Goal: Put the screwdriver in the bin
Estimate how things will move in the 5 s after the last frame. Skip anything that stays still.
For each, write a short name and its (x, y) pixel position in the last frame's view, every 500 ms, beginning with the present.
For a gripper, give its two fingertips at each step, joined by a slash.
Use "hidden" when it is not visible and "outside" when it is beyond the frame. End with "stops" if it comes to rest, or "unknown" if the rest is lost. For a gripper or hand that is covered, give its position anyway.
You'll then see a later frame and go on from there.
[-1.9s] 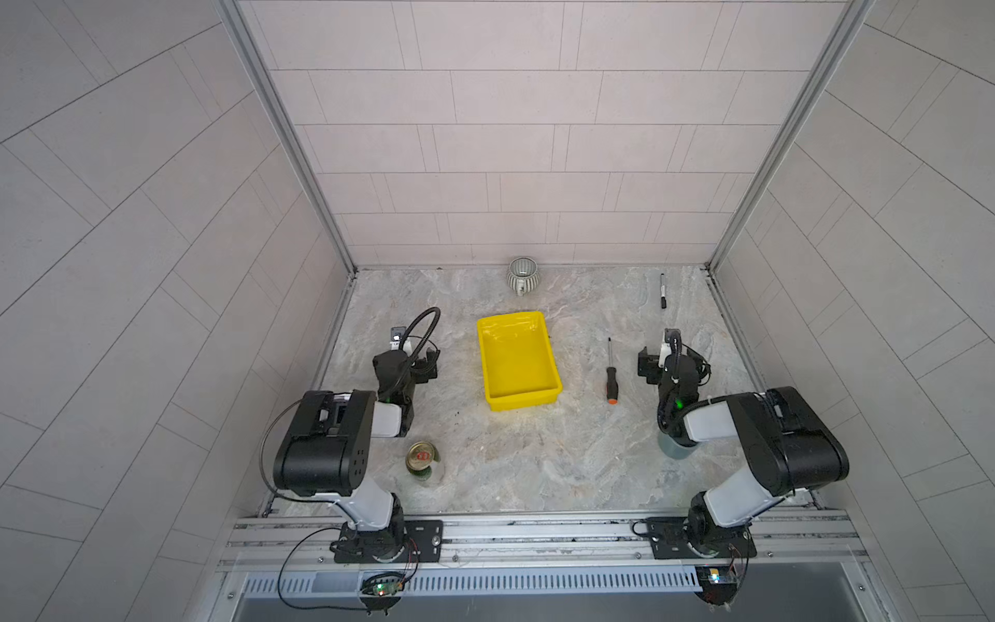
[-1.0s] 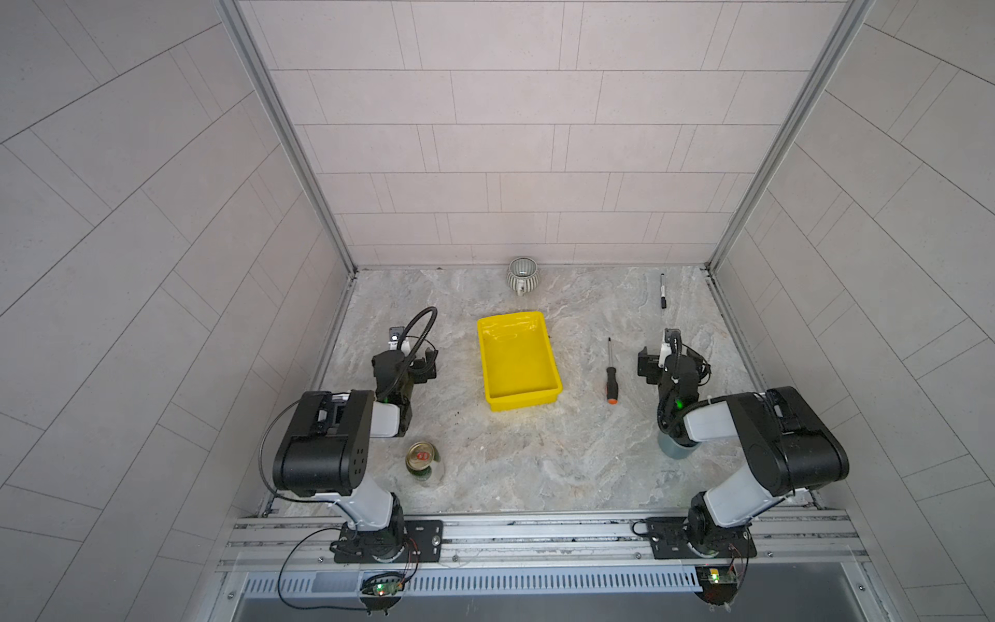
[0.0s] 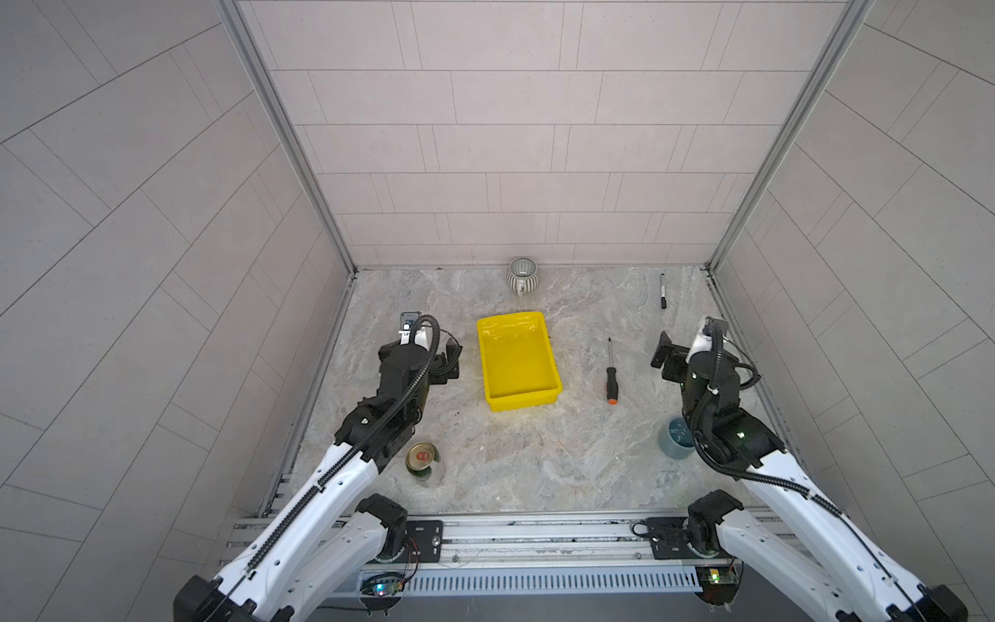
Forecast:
left gripper: (395, 341)/(452, 342) (399, 368)/(448, 366) (382, 358)/(421, 353) (373, 370)/(405, 363) (402, 374)/(435, 367) (407, 379)/(435, 368) stops
right gripper: (664, 331)/(717, 341) (657, 383)/(708, 389) (646, 362)/(689, 363) (612, 368)/(635, 369) (603, 381)/(620, 381) (605, 387)/(618, 387) (612, 391)/(623, 389) (591, 381)/(601, 377) (533, 373)/(543, 367) (502, 381)/(512, 375) (498, 385)/(512, 377)

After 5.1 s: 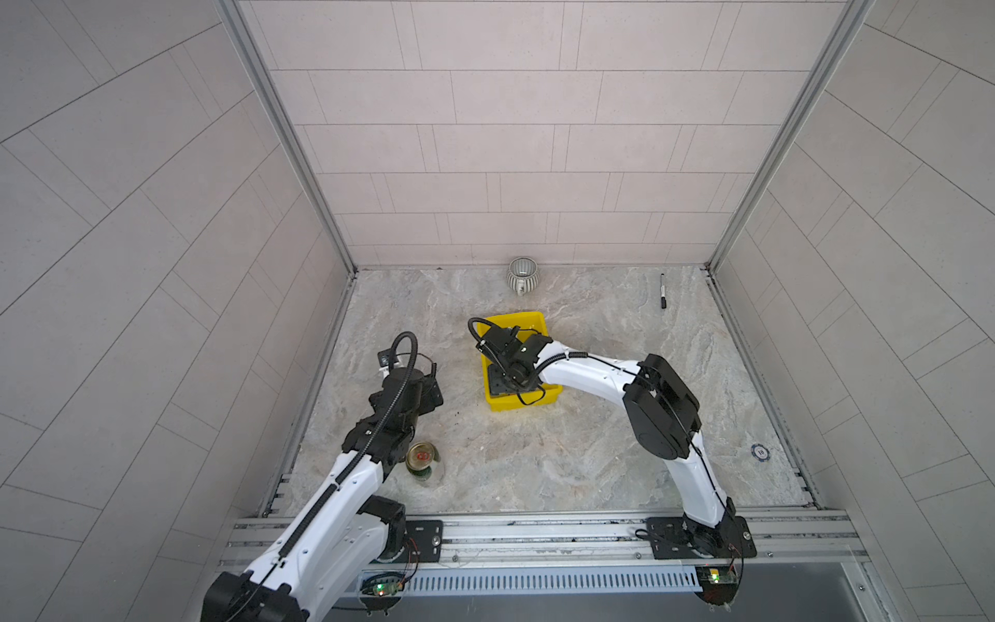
right gripper: (496, 386)/(513, 376) (539, 353)/(554, 346) (551, 354)/(566, 349) (547, 356)/(561, 353) (550, 358)/(560, 356) (564, 381)/(574, 379) (567, 382)/(576, 381) (581, 342)/(608, 338) (655, 341)/(696, 341) (646, 341)/(692, 342) (644, 347)/(691, 348)

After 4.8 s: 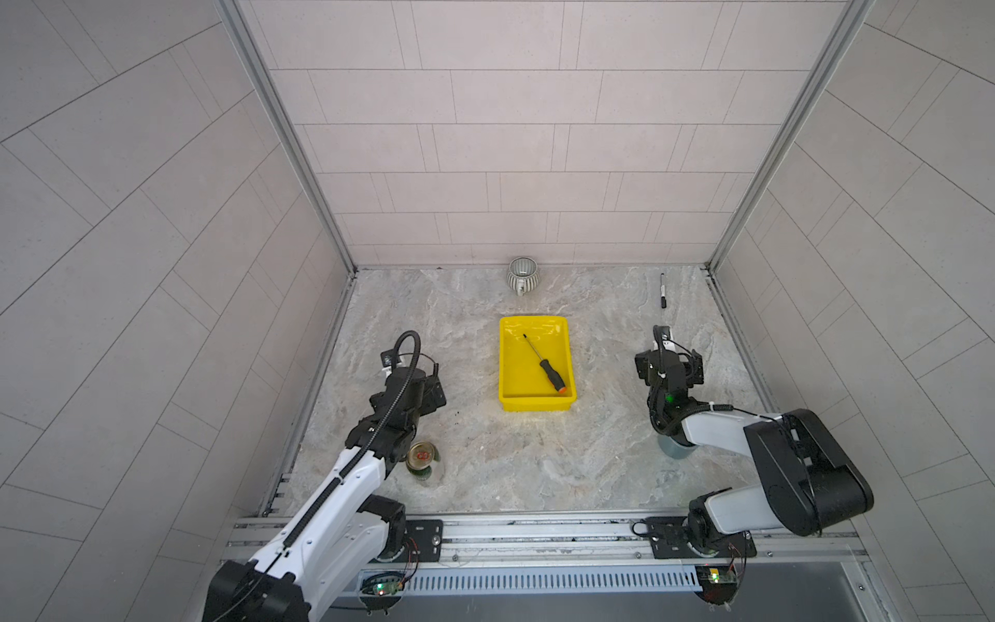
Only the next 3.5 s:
left gripper: (410, 379)/(437, 367) (407, 375)/(439, 364) (396, 361)/(439, 352) (386, 347)/(434, 342) (386, 343)/(435, 343) (386, 348)/(433, 349) stops

